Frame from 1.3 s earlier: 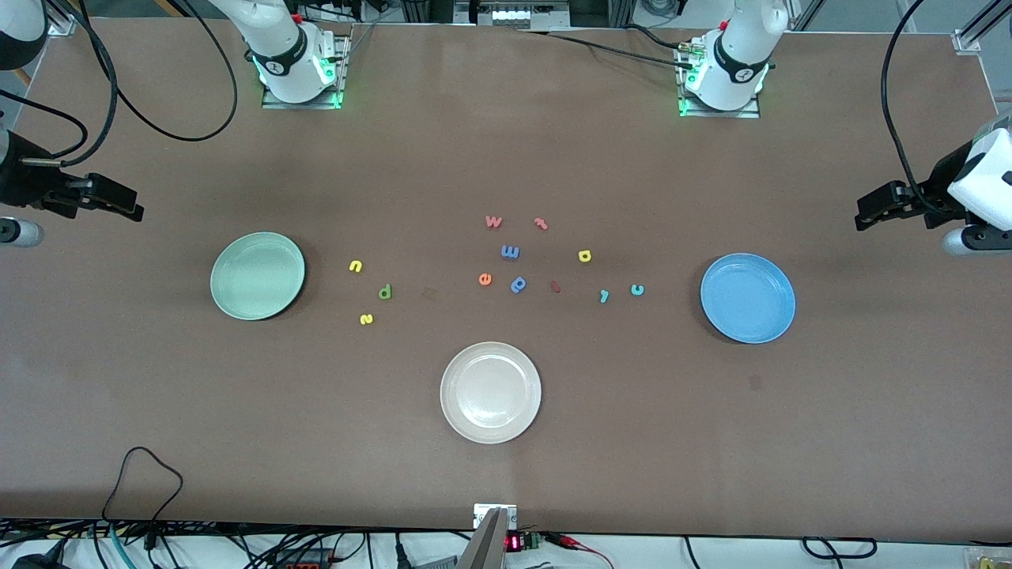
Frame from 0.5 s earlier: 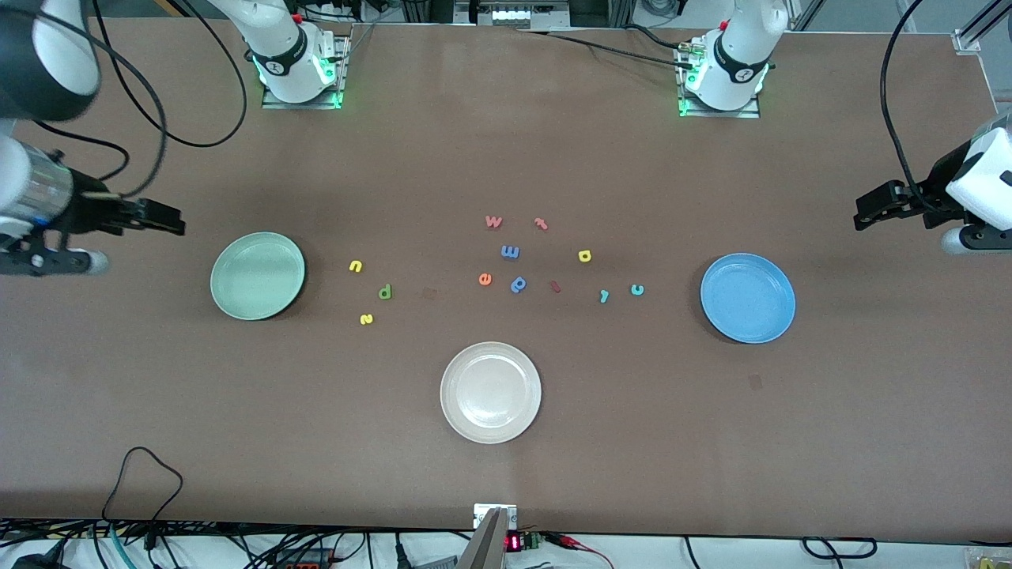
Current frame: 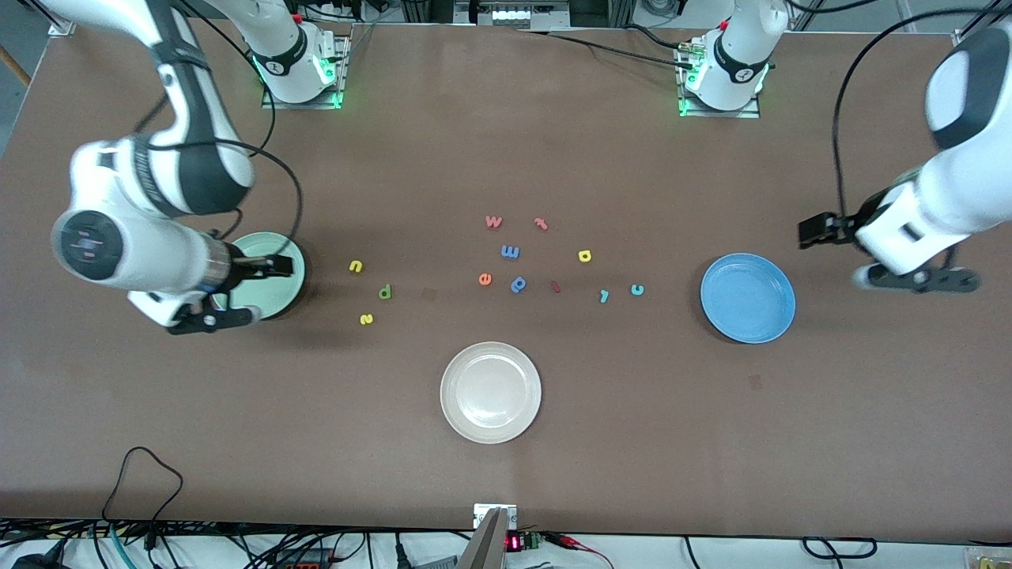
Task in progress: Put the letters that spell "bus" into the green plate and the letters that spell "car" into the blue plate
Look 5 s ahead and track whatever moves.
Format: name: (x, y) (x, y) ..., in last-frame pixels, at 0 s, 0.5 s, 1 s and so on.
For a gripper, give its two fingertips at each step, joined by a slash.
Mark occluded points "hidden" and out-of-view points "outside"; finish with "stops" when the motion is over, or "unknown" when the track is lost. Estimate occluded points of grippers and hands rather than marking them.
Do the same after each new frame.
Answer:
yellow letter u: (356, 266) hidden hidden hidden hidden hidden hidden hidden hidden (269, 277) hidden
robot's left gripper: (802, 244)/(861, 247) (708, 276)/(758, 285) (654, 295)/(695, 302) (630, 292)/(662, 297) (625, 287)/(653, 291) (629, 286)/(650, 289) (634, 287)/(648, 289) (644, 296)/(656, 297) (734, 295)/(748, 295) (750, 295)/(778, 294) (685, 289)/(706, 290)
robot's right gripper: (236, 278)/(285, 272) (310, 280)/(352, 281) (331, 264)/(368, 275) (336, 259)/(371, 271) (342, 260)/(369, 270) (350, 264)/(362, 268) (346, 268)/(357, 271) (242, 273)/(254, 274) (247, 270)/(258, 270) (237, 278)/(266, 277) (264, 301)/(307, 296)

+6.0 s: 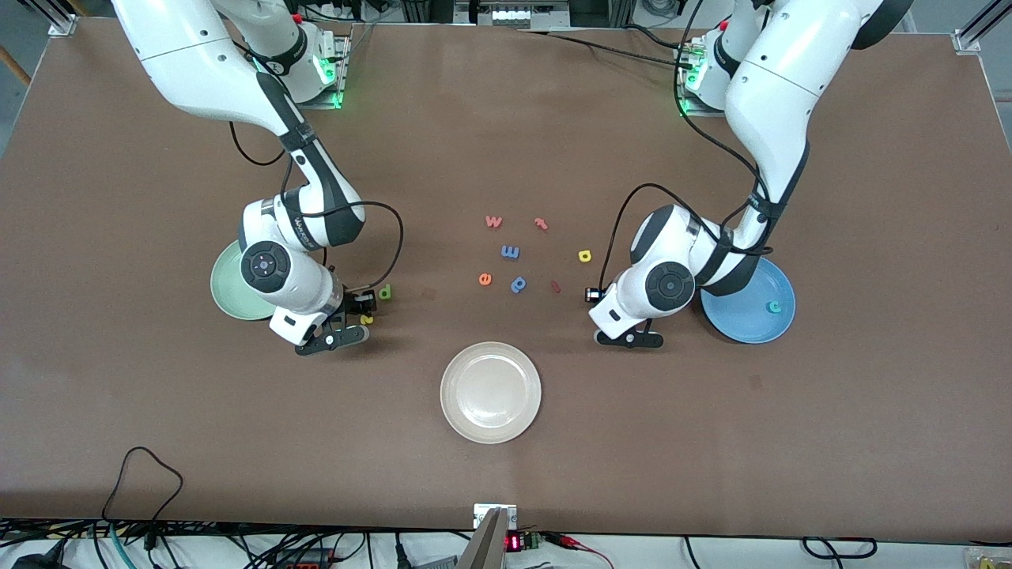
yellow letter s: (367, 318) hidden hidden hidden hidden hidden (283, 284) hidden hidden (280, 286) (280, 286)
robot's left gripper: (598, 299)/(617, 300) (595, 297)/(614, 298) (603, 297)/(611, 298) (625, 308)/(631, 308) (733, 317)/(740, 317) (741, 307)/(764, 308) (669, 285)/(691, 288) (581, 253)/(602, 255) (575, 249)/(596, 250) stops
robot's right gripper: (345, 320)/(368, 314) (357, 325)/(379, 319) (354, 327)/(375, 321) (357, 326)/(373, 322) (353, 326)/(365, 323) (278, 308)/(290, 306) (267, 288)/(290, 286) (280, 296)/(320, 289) (354, 294)/(378, 289) (376, 292)/(399, 287) (376, 294)/(394, 290)

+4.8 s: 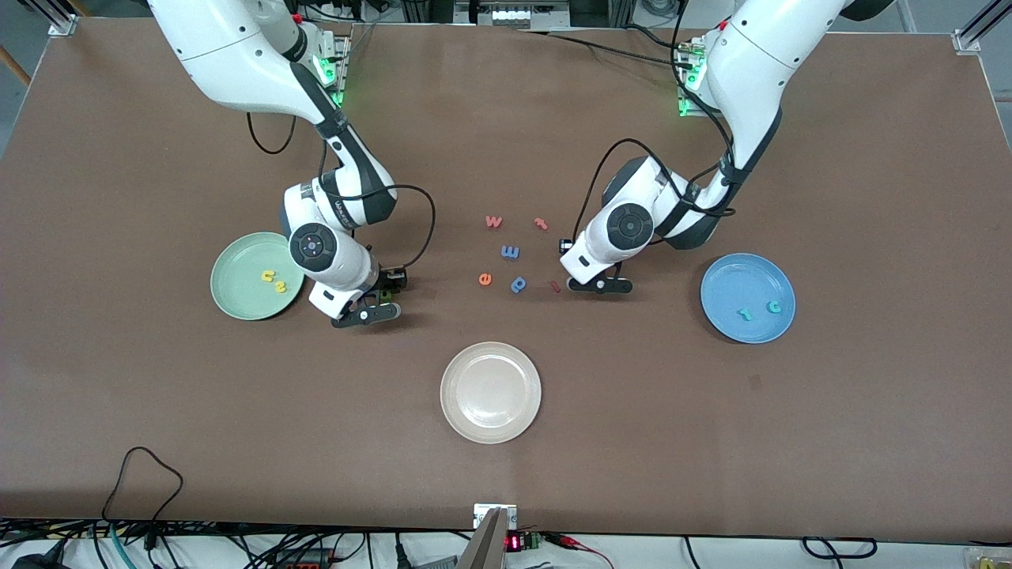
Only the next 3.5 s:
green letter b: (384, 291) hidden hidden hidden (281, 264) stops
robot's left gripper: (574, 253)/(594, 253) (578, 254)/(592, 254) (580, 254)/(591, 254) (637, 286)/(649, 285) (729, 301)/(742, 300) (738, 304)/(774, 302) (785, 332)/(840, 330) (828, 322)/(891, 320)
robot's right gripper: (375, 293)/(397, 289) (379, 294)/(390, 291) (351, 306)/(363, 304) (271, 284)/(283, 282) (246, 271)/(267, 267) (165, 262)/(213, 252) (75, 224)/(138, 214) (85, 217)/(147, 206)

